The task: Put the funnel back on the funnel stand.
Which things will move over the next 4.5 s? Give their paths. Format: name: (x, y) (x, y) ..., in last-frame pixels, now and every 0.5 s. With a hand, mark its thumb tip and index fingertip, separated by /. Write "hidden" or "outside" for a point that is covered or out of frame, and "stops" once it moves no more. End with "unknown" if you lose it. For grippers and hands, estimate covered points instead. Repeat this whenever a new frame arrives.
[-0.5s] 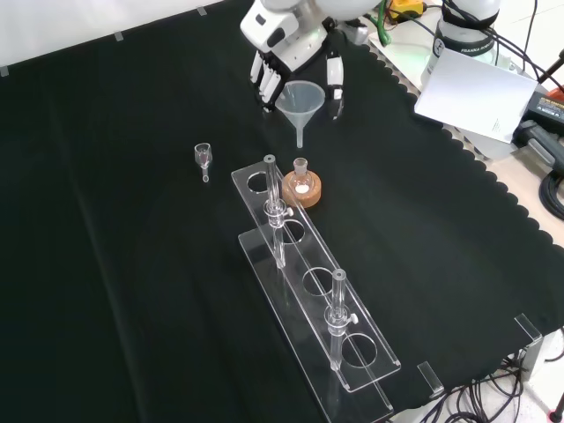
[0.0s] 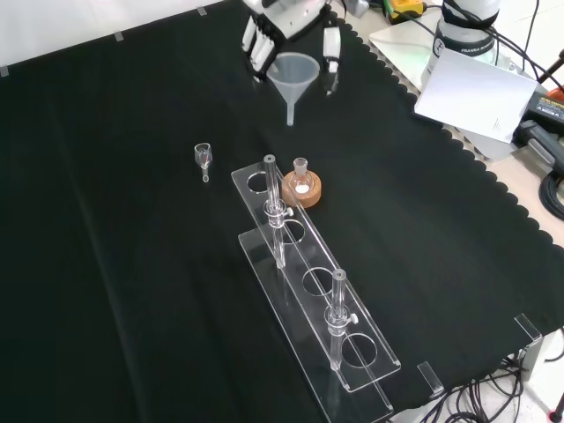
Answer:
translucent plastic funnel: (293, 78) (285, 88) (278, 98) (271, 108) (261, 128) (261, 141) (261, 154) (259, 169) stops
five-fingered robot hand: (329, 95)/(256, 85) (323, 105)/(249, 97) (316, 115)/(241, 108) (310, 124)/(233, 120) (301, 143)/(224, 140) (301, 156)/(224, 157) (300, 174)/(226, 174) (300, 175)/(213, 174) (308, 144)/(212, 142) (316, 96)/(221, 81)

